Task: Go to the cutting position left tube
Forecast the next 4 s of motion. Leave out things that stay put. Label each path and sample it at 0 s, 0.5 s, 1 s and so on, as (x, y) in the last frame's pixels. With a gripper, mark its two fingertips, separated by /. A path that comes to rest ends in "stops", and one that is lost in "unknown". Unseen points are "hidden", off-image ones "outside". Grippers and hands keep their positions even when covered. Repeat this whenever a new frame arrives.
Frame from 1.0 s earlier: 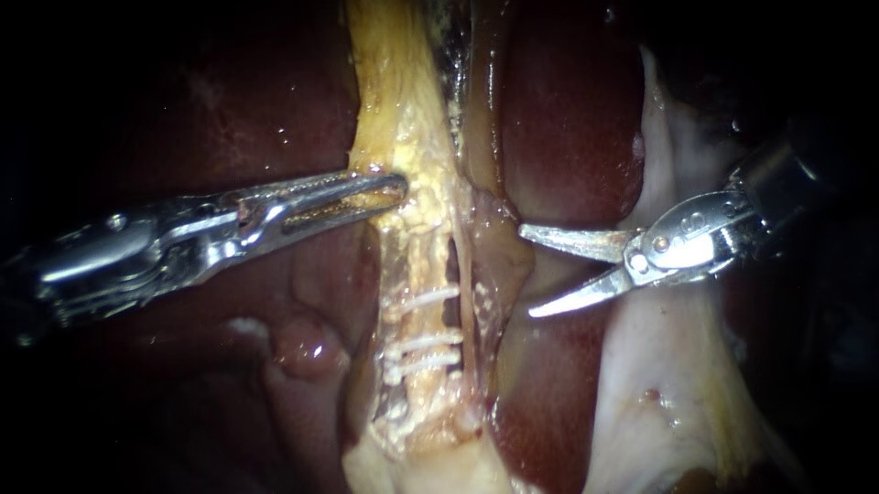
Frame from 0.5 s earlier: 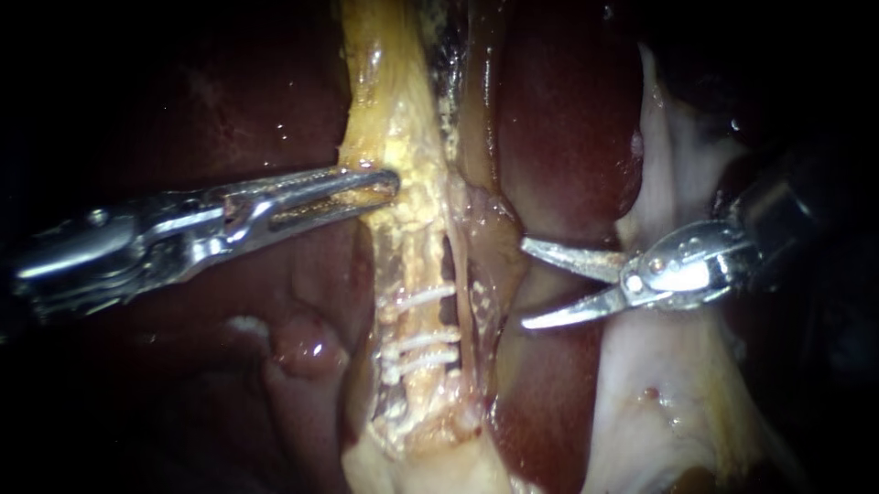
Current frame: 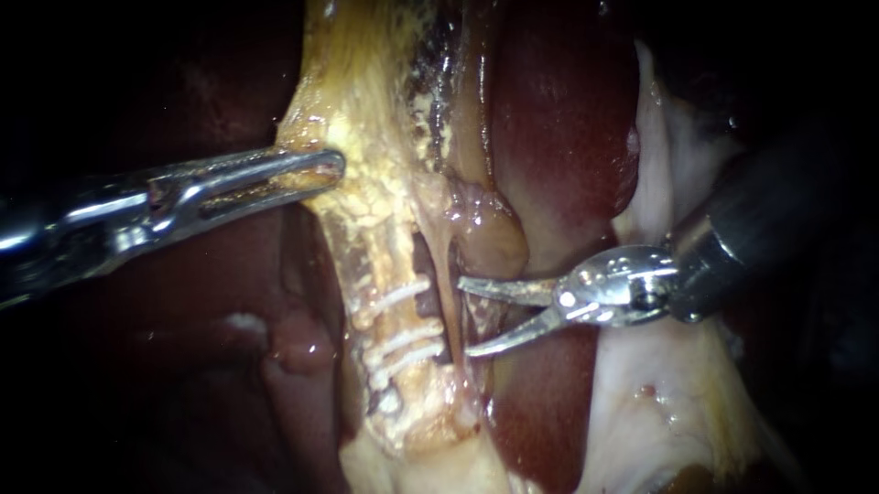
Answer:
yellow gallbladder tissue: (357, 110) (349, 113) (344, 114) (340, 116) (339, 117) (339, 117) (338, 113) (343, 113) (346, 114)
pale tube with white clips: (391, 316) (386, 316) (383, 317) (380, 318) (371, 322) stops
left gripper: (345, 161)/(341, 176) (332, 163)/(328, 180) (327, 165)/(323, 182) (322, 167)/(318, 183) (321, 169)/(317, 185) (321, 169)/(317, 185) (318, 161)/(314, 178) (322, 159)/(318, 175) (327, 162)/(323, 178)
right gripper: (460, 284)/(467, 353) (419, 295)/(433, 361) (413, 301)/(423, 363) (406, 306)/(413, 365) (388, 318)/(388, 378) (373, 323)/(369, 383) (355, 335)/(366, 393) (319, 341)/(353, 396) (312, 336)/(343, 388)

